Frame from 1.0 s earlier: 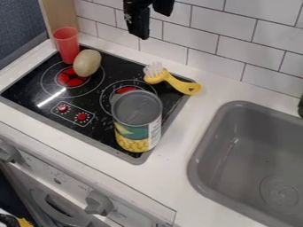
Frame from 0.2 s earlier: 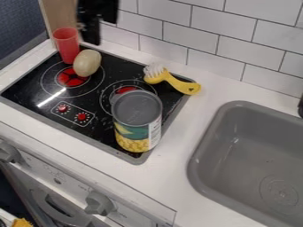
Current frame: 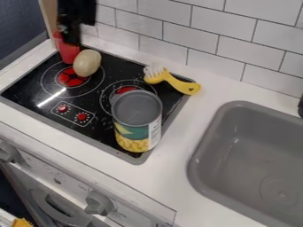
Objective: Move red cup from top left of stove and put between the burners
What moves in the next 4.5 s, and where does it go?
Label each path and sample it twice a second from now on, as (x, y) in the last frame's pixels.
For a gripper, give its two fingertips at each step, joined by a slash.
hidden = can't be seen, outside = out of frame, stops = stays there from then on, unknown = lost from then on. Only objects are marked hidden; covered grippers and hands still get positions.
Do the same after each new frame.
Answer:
red cup: (67, 45) (67, 45) (67, 43) (65, 35) (64, 28) (70, 28) (93, 55) (97, 75) (101, 80) (101, 81)
black robot gripper: (74, 45)/(90, 25) (63, 42)/(74, 22) (62, 41)/(71, 23) (62, 35)/(70, 17) (61, 30)/(69, 12) (68, 32)/(76, 14) (90, 61)/(100, 40) (93, 82)/(104, 59) (97, 87)/(108, 62) (97, 88)/(108, 62)

